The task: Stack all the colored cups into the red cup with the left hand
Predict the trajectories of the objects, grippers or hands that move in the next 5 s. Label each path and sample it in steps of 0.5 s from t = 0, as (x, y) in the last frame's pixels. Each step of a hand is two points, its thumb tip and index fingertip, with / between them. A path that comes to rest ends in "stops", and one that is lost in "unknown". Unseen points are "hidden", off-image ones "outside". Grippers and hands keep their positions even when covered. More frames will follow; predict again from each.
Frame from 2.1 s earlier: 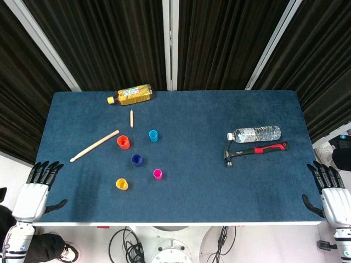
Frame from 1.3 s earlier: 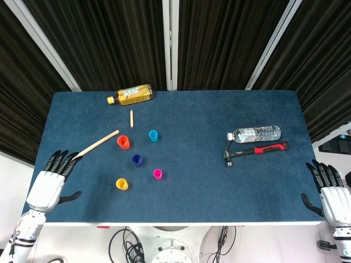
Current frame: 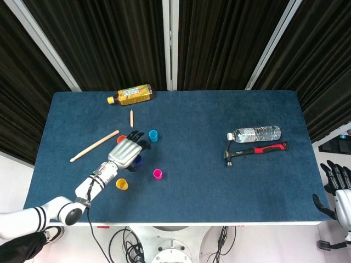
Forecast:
dark blue cup: (137, 160) (137, 160) (138, 158) (136, 157) (132, 146) (122, 139) stops
left robot hand: (136, 169)/(150, 147) (133, 169)/(144, 152) (135, 166)/(143, 152) (134, 164)/(141, 151) (132, 153)/(136, 140) (121, 146)/(125, 132) (121, 148)/(126, 127) (117, 164)/(127, 133) (109, 190)/(122, 162) (115, 194)/(129, 172) (118, 194)/(131, 176)

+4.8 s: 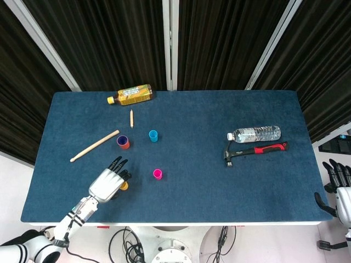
yellow cup: (122, 184) (122, 184) (122, 185) (123, 181) (120, 150) (121, 136) (119, 139) hidden hidden (122, 141) (122, 141)
left robot hand: (117, 195)/(131, 176) (119, 193)/(132, 176) (119, 192)/(128, 178) (121, 188)/(128, 173) (120, 158)/(124, 143) (122, 144)/(123, 129) (120, 146)/(121, 131) (131, 143)/(137, 119) (143, 142)/(152, 116) (149, 144)/(158, 124) (150, 143)/(157, 127)

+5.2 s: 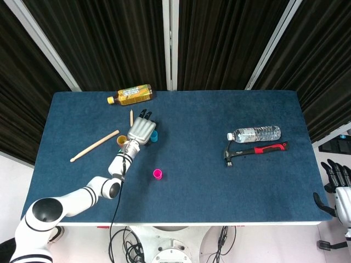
light blue cup: (154, 136) (153, 135) (141, 134) (123, 135) (120, 138) (122, 140) hidden (122, 140) stops
left robot hand: (150, 142)/(156, 128) (150, 140)/(155, 127) (140, 140)/(143, 126) (122, 141)/(124, 128) (119, 144)/(121, 131) (125, 152)/(134, 126) (142, 172)/(157, 146) (153, 184)/(169, 166) (154, 182)/(167, 167) (155, 179)/(165, 168) (156, 179)/(166, 168)
right robot hand: (315, 193)/(321, 162) (315, 194)/(322, 163) (313, 194)/(319, 164) (309, 195)/(314, 165) (309, 195)/(315, 165) (309, 194)/(315, 164) (309, 194)/(316, 164) (312, 195)/(319, 165) (314, 195)/(322, 165) stops

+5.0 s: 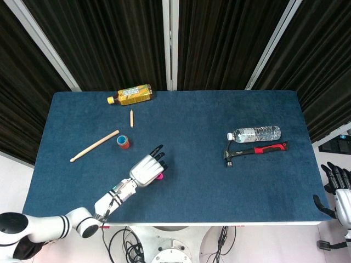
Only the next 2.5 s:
pink cup: (159, 175) (145, 151) (119, 135) (121, 138) stops
left robot hand: (156, 179)/(166, 168) (144, 156)/(152, 142) (118, 141)/(122, 128) (119, 143)/(125, 125) (109, 148)/(114, 119) (93, 154)/(93, 118)

